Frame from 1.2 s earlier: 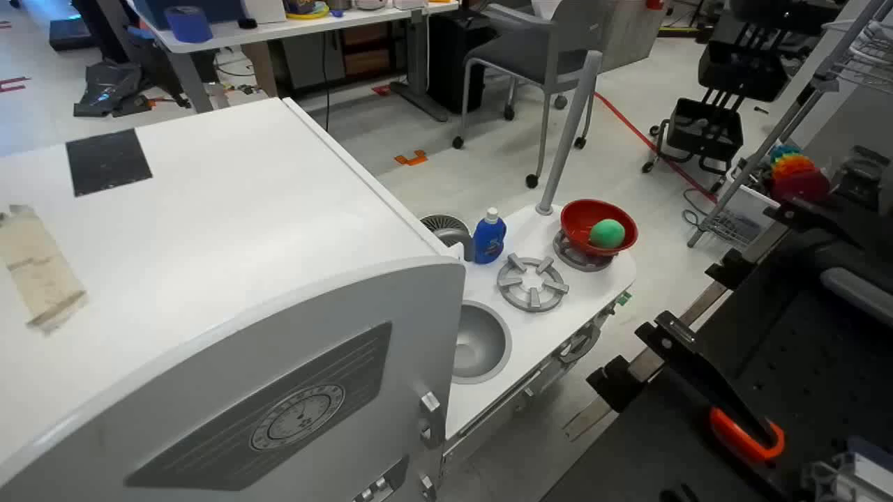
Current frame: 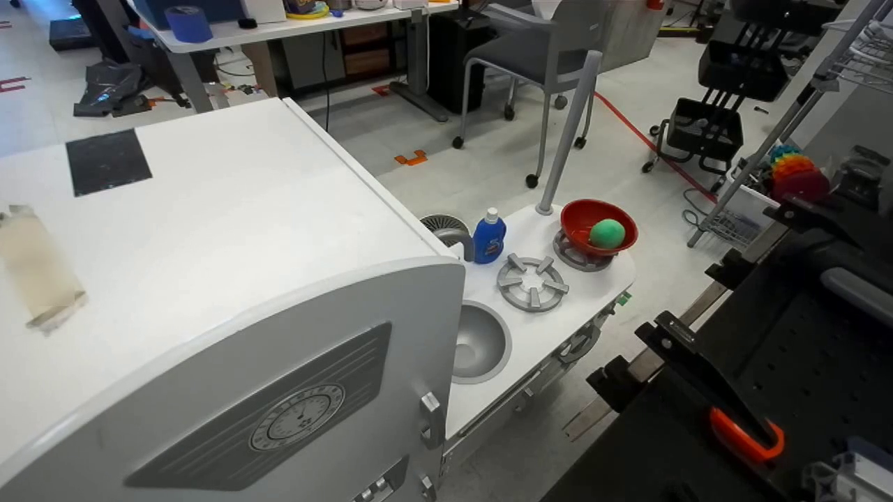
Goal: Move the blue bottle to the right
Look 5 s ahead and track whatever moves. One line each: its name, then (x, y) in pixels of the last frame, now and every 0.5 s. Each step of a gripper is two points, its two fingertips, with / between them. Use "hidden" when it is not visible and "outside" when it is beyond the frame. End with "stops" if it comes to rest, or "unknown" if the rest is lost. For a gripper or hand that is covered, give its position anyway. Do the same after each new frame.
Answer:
gripper: outside (584, 49)/(525, 79) (554, 110)/(505, 134) (531, 150)/(486, 172) (536, 182)/(495, 205) (547, 193)/(507, 218) (551, 196)/(510, 222) (550, 196)/(510, 222) (546, 214)/(505, 238) (520, 225)/(480, 238) (515, 228)/(476, 240)

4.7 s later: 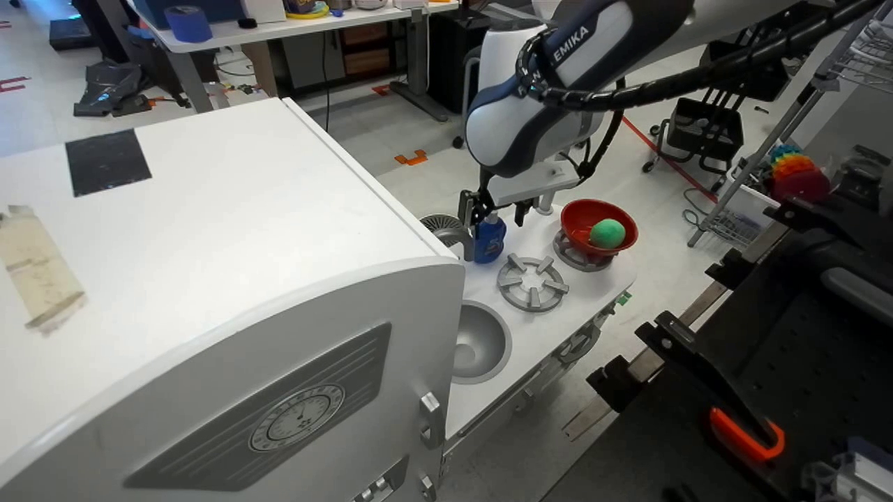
blue bottle with white cap: (488, 238) (488, 238) (488, 238) (488, 238) (490, 236) (499, 230) (509, 226) (519, 222) (529, 218) (536, 220) (542, 222)
gripper: (517, 225)/(478, 237) (512, 226)/(473, 238) (514, 218)/(474, 230) (508, 219)/(474, 229) (500, 217)/(476, 223) (506, 210)/(484, 214) (523, 203)/(502, 205) (537, 199)/(516, 200) (540, 199)/(519, 200) (543, 202)/(522, 203) (565, 210)/(530, 212)

